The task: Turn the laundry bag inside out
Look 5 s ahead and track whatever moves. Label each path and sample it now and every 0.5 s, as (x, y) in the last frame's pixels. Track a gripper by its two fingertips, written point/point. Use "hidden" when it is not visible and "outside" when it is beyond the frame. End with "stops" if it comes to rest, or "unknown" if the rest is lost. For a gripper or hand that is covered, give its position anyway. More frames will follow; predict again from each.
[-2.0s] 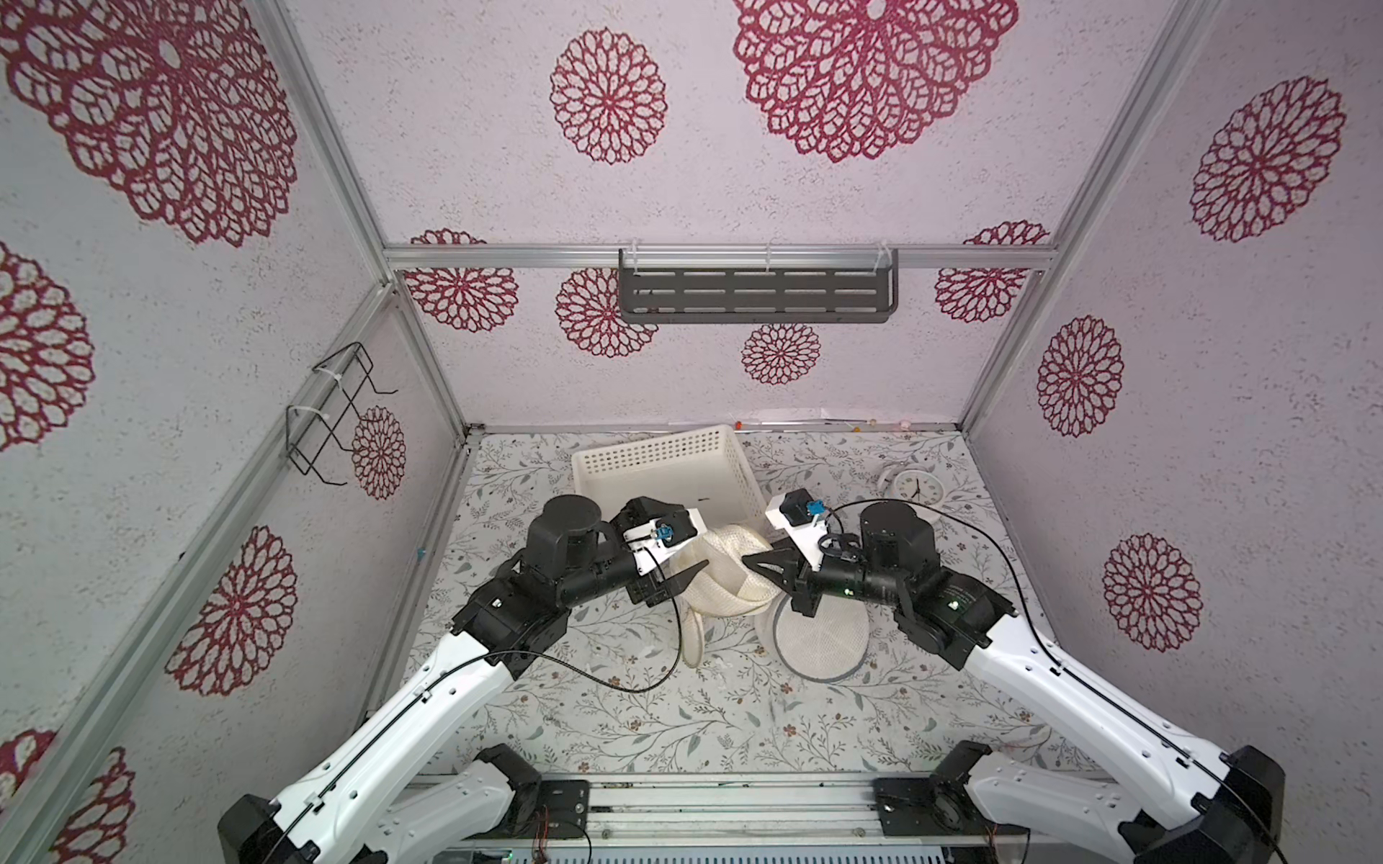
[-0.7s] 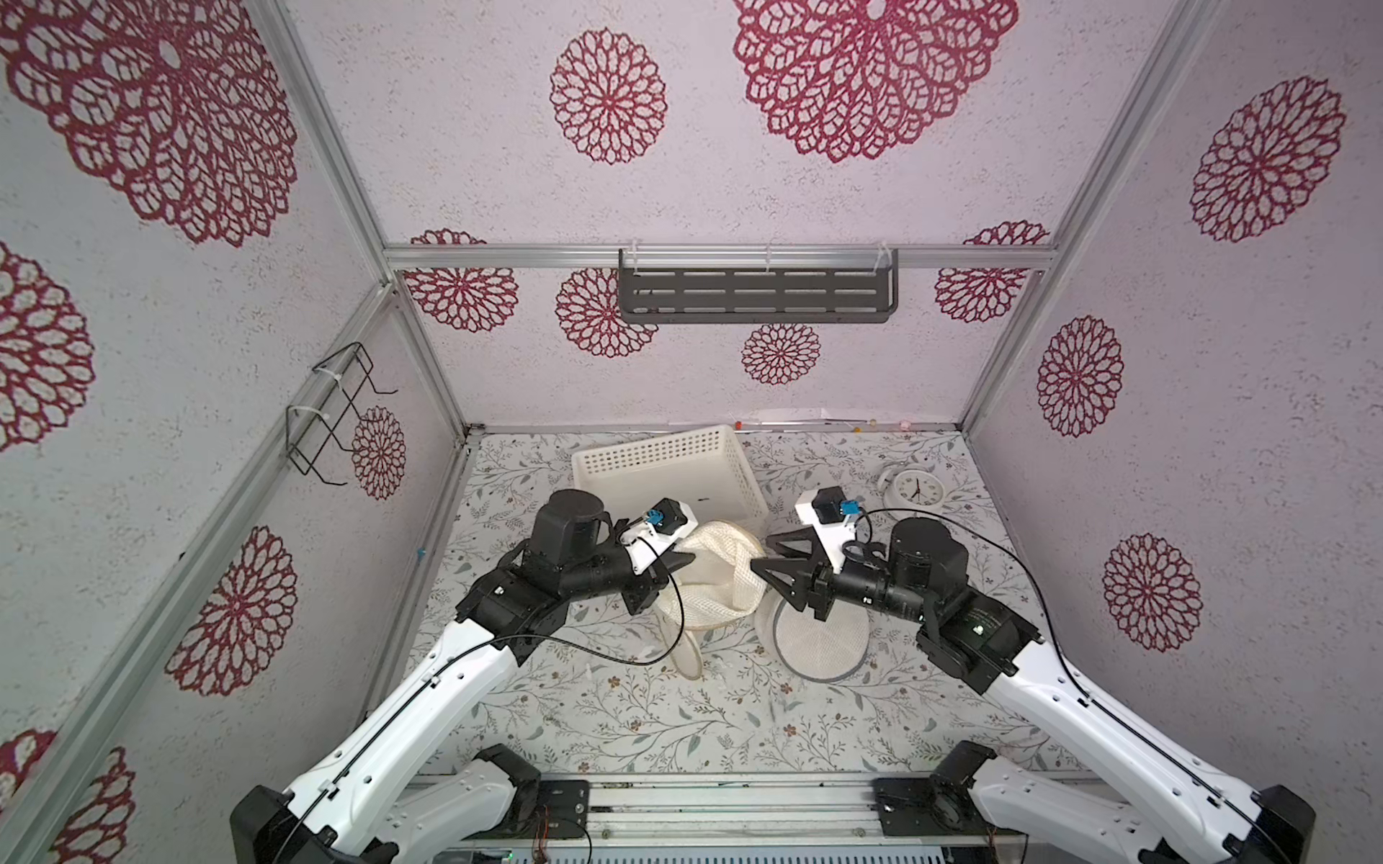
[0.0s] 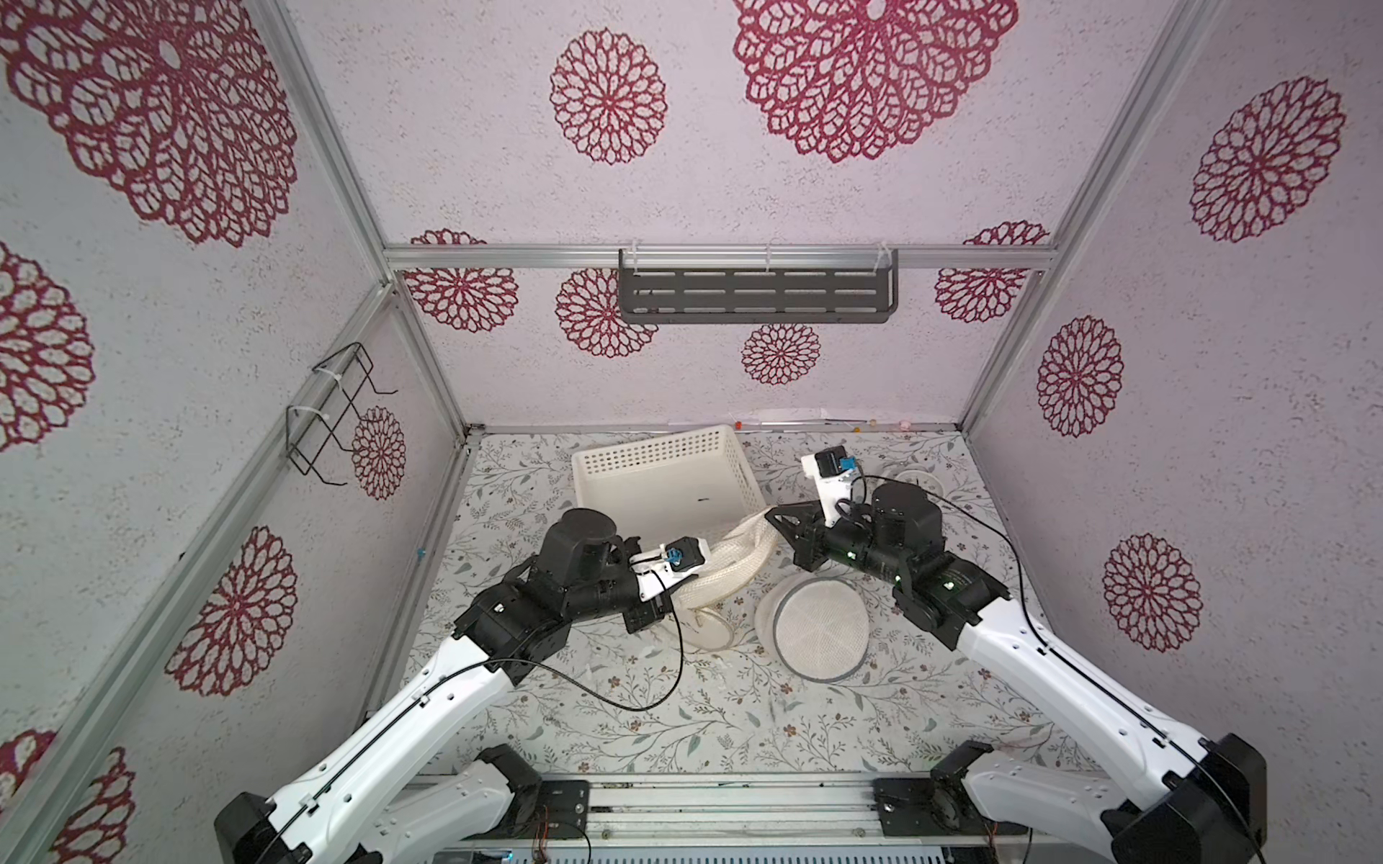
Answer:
cream mesh laundry bag: (718, 572) (709, 578) (721, 533) (716, 509) (683, 483) (682, 480) (696, 476) (702, 481) (708, 503) (714, 515) (712, 499)
robot's left gripper: (694, 575)/(695, 577) (685, 557)/(687, 560) (697, 505)/(699, 507) (673, 484)/(675, 484) (654, 467)/(656, 467) (660, 467)/(661, 467) (682, 454)/(682, 453) (668, 451)/(668, 450) (676, 481)/(677, 480) (692, 486)/(692, 486) (701, 456)/(701, 456)
robot's right gripper: (770, 510)/(771, 510) (754, 536)/(755, 536) (736, 528)/(737, 527) (769, 514)/(794, 497) (748, 572)/(771, 535) (720, 526)/(722, 523) (698, 533)/(699, 532) (708, 562)/(736, 531) (753, 544)/(786, 506) (748, 525)/(749, 524) (710, 549)/(710, 548)

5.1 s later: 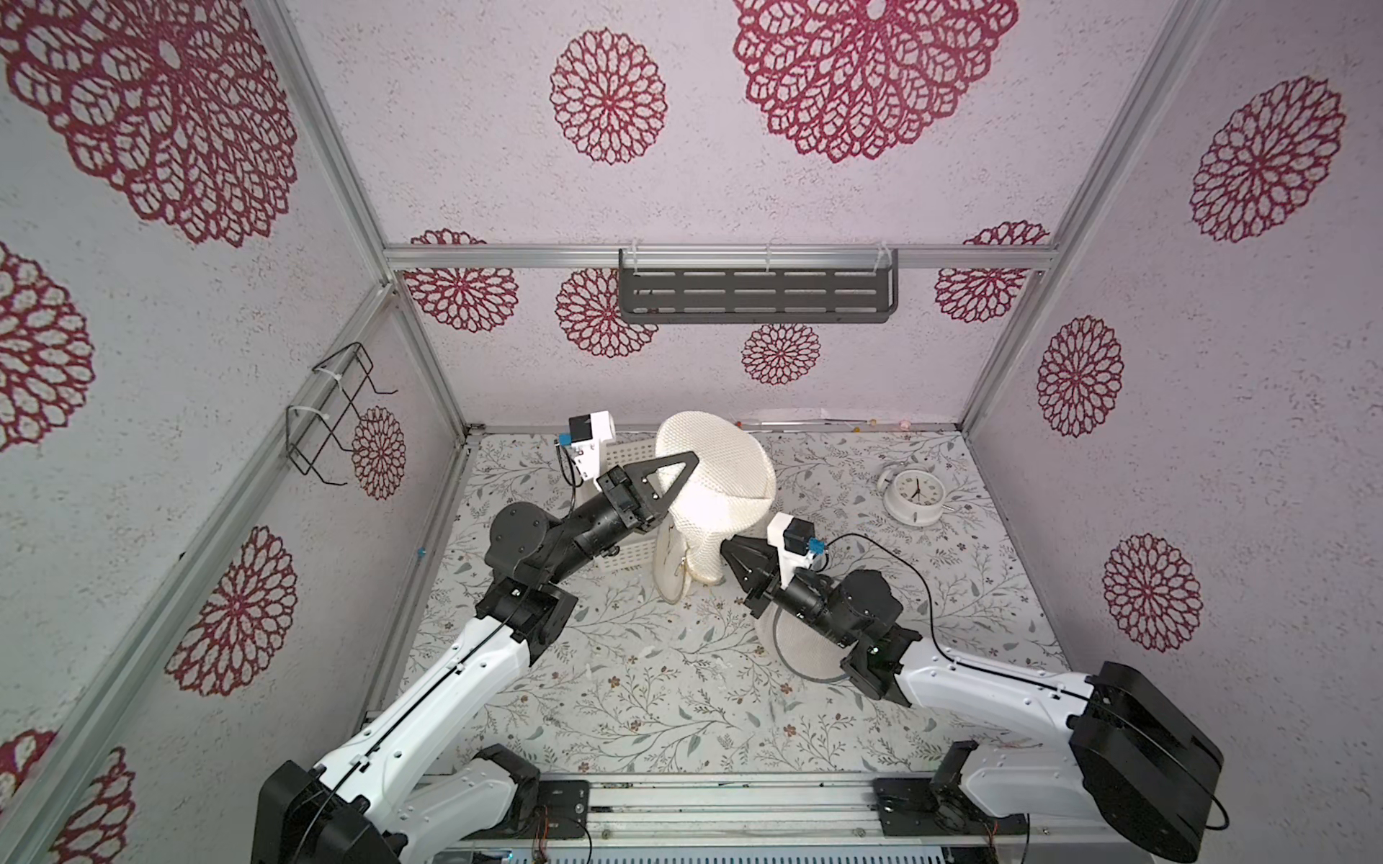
cream mesh laundry bag: (711, 495) (700, 493) (701, 502) (702, 525) (699, 563) (730, 586) (725, 619) (722, 605) (712, 551) (707, 554) (699, 549)
robot's left gripper: (693, 456)/(693, 455) (674, 465)/(674, 464) (683, 475)/(684, 475) (687, 485)/(688, 484) (603, 495)/(636, 500) (630, 510)/(661, 550) (666, 540)/(682, 584) (674, 553)/(675, 555) (661, 524)/(662, 526) (646, 505)/(648, 506) (642, 487)/(643, 488)
robot's right gripper: (715, 542)/(719, 537) (747, 552)/(779, 512) (732, 559)/(769, 506) (717, 525)/(723, 516) (739, 510)/(741, 507) (756, 558)/(757, 555) (743, 585)/(743, 581) (746, 568)/(766, 519) (726, 578)/(752, 533) (730, 563)/(731, 562) (717, 576)/(743, 546)

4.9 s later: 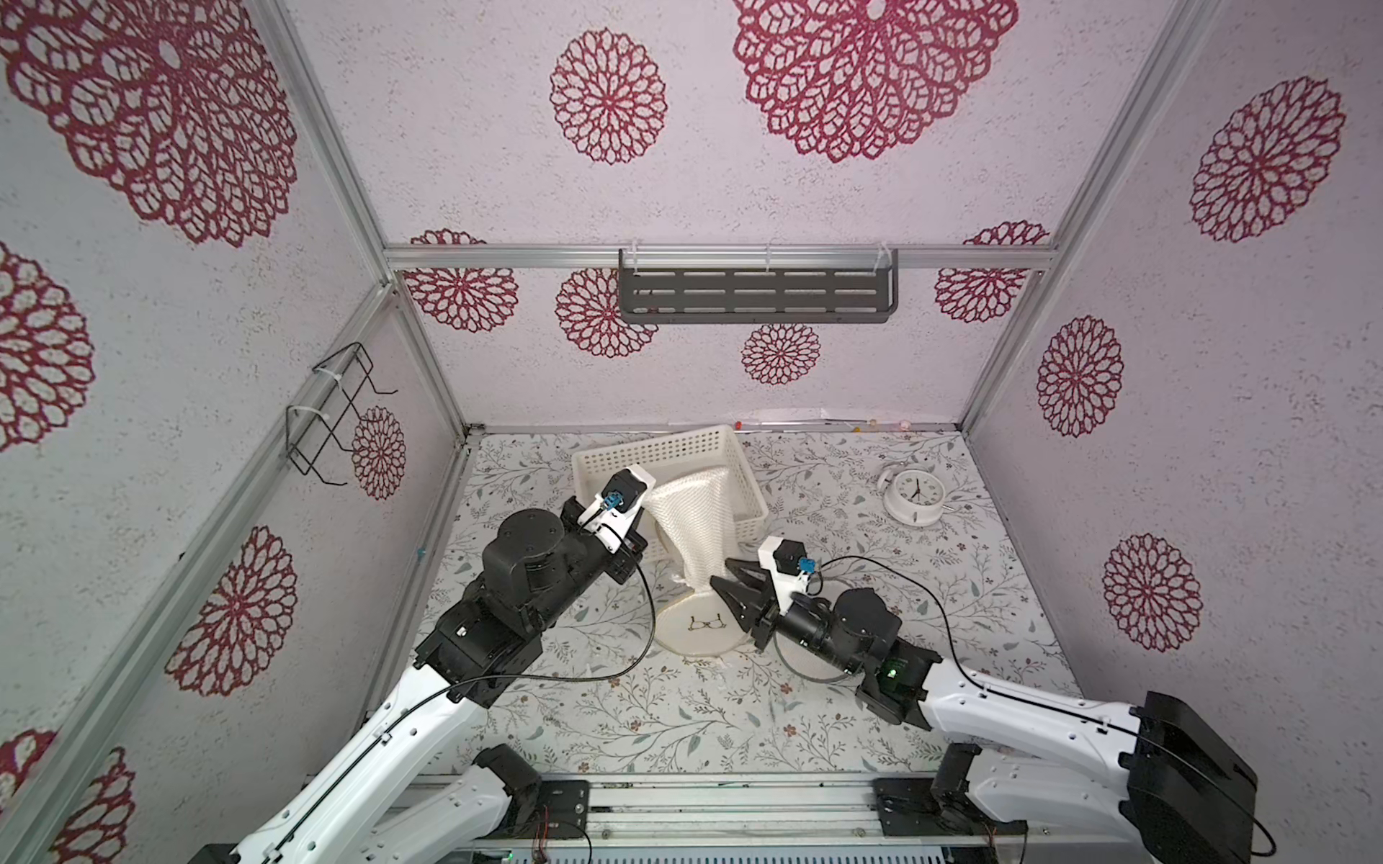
cream mesh laundry bag: (698, 559) (704, 522) (714, 540) (720, 552) (724, 562) (724, 553) (717, 570) (714, 567) stops
robot's left gripper: (646, 493)/(647, 494) (638, 483)/(640, 484) (657, 496)/(658, 497) (659, 502)/(662, 505) (586, 511)/(642, 535) (655, 516)/(687, 563) (682, 538)/(700, 572) (695, 555)/(696, 557) (691, 538)/(692, 539) stops
robot's right gripper: (713, 580)/(726, 563) (754, 576)/(779, 544) (741, 585)/(757, 557) (743, 566)/(743, 565) (750, 527)/(751, 526) (716, 535)/(716, 534) (702, 543)/(703, 542) (709, 534)/(717, 524) (715, 578)/(741, 550) (705, 563)/(730, 539) (713, 539)/(731, 525)

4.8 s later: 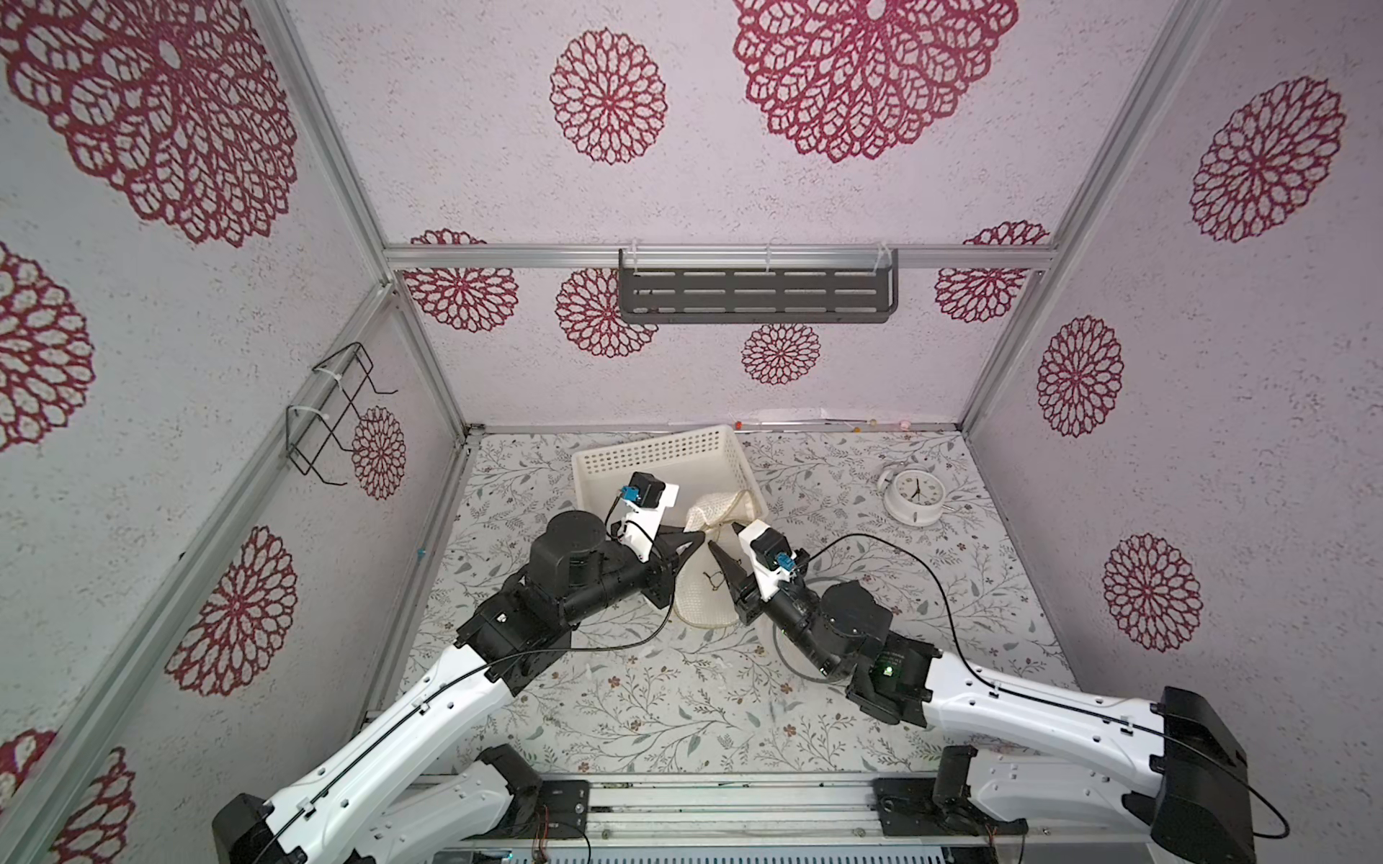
cream mesh laundry bag: (713, 557) (713, 557) (710, 571) (735, 557) (693, 584) (696, 589) (719, 573) (723, 560) (731, 543) (704, 585) (696, 604)
robot's left gripper: (700, 536)/(702, 537) (702, 537)/(703, 538) (681, 545)/(683, 546) (650, 560)/(685, 591) (652, 545)/(680, 577) (670, 555)/(698, 587) (681, 560)/(688, 566) (675, 563)/(677, 565) (656, 551)/(686, 579) (677, 555)/(693, 574) (680, 563)/(693, 580)
robot's right gripper: (710, 545)/(732, 527) (722, 532)/(726, 529) (746, 528)/(748, 527) (743, 542)/(744, 541) (713, 545)/(714, 544) (698, 547)/(700, 546) (689, 548)/(691, 546) (735, 519)/(737, 519) (737, 521)/(739, 520) (696, 561)/(697, 560) (694, 563)/(695, 562)

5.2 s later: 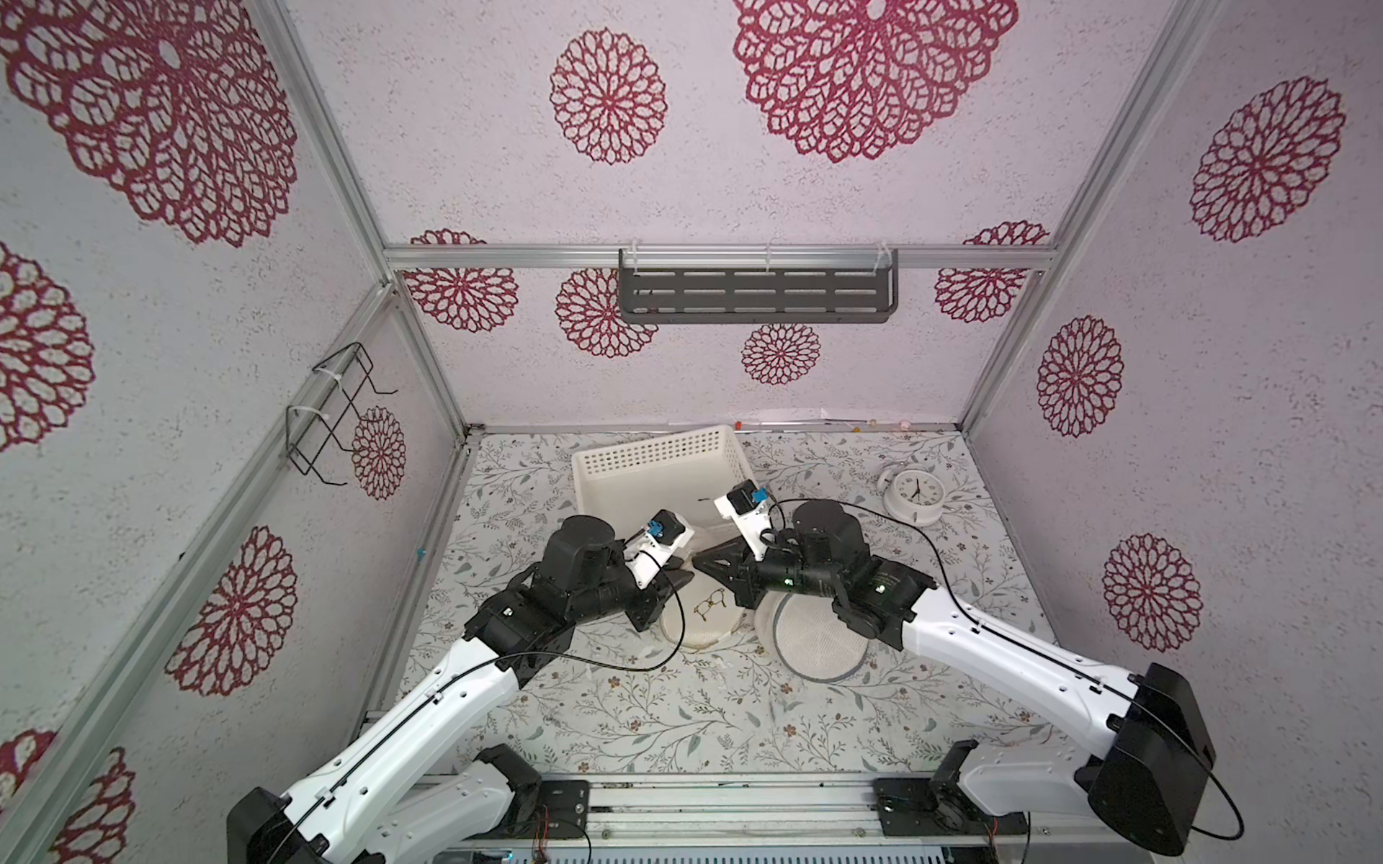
cream mesh laundry bag: (705, 594) (704, 598) (699, 586) (714, 562) (718, 583) (709, 583) (691, 572) (691, 572) (714, 590) (715, 600) (694, 611)
robot's left gripper: (682, 565)/(692, 578) (685, 568)/(686, 569) (661, 561)/(662, 562) (644, 553)/(675, 579) (678, 561)/(701, 587) (686, 573)/(686, 573) (667, 567)/(668, 568) (665, 562)/(666, 563) (693, 580)/(694, 581) (672, 582)/(672, 582) (645, 594)/(653, 593)
robot's right gripper: (695, 562)/(696, 560) (697, 560)/(698, 558) (741, 555)/(743, 554) (723, 539)/(724, 537) (703, 565)/(705, 563) (699, 562)/(700, 560) (749, 555)/(750, 554) (749, 554)/(753, 552) (741, 588)/(772, 565) (734, 583)/(745, 574) (709, 593)/(723, 587)

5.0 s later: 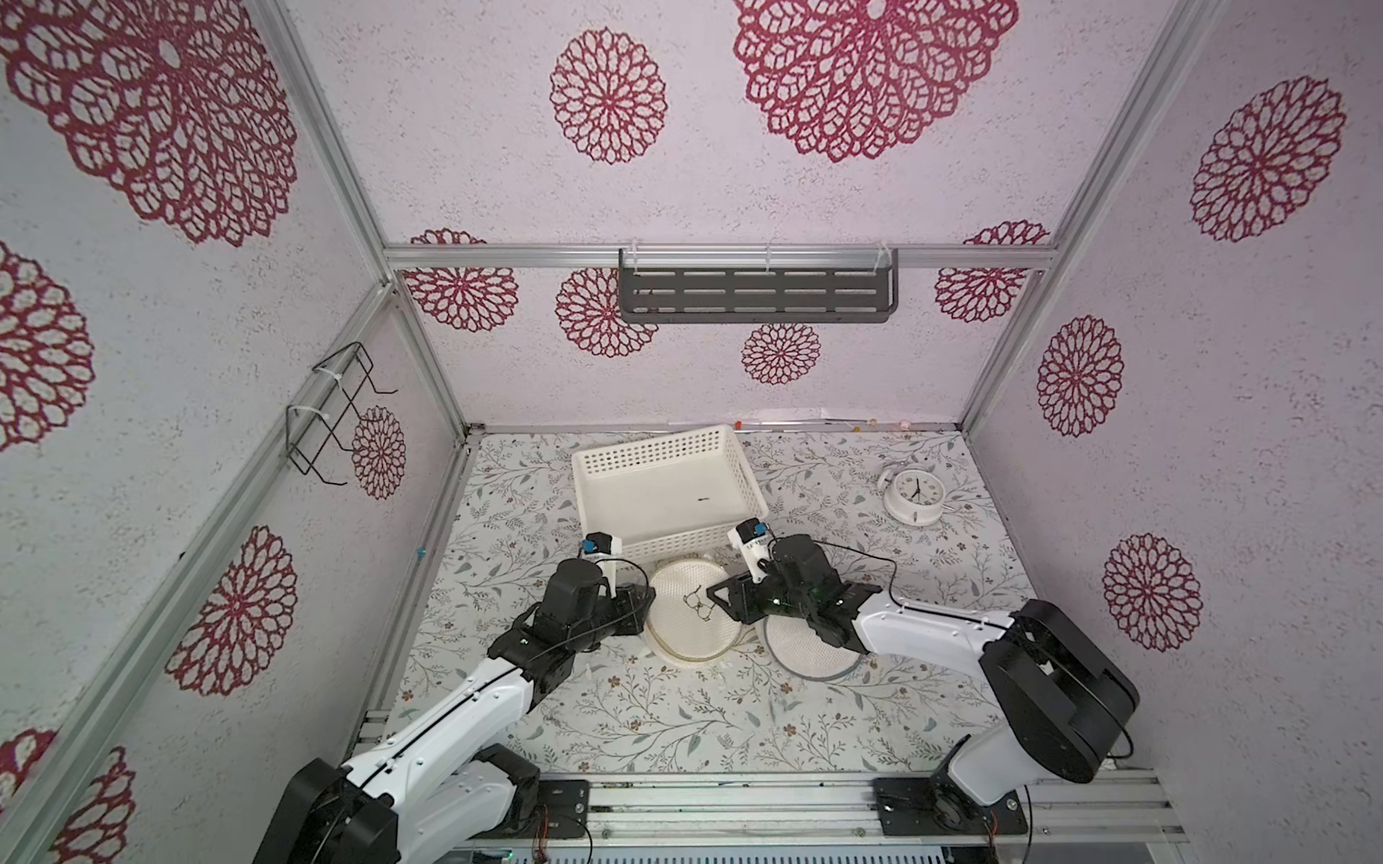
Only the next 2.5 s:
robot's left gripper: (645, 594)/(653, 593) (580, 566)/(632, 558) (455, 555)/(513, 535) (485, 550)/(537, 540) (477, 544)/(530, 531) (467, 544)/(519, 526)
robot's right gripper: (709, 593)/(723, 587) (717, 548)/(760, 529) (889, 566)/(945, 576) (877, 531)/(932, 533) stops

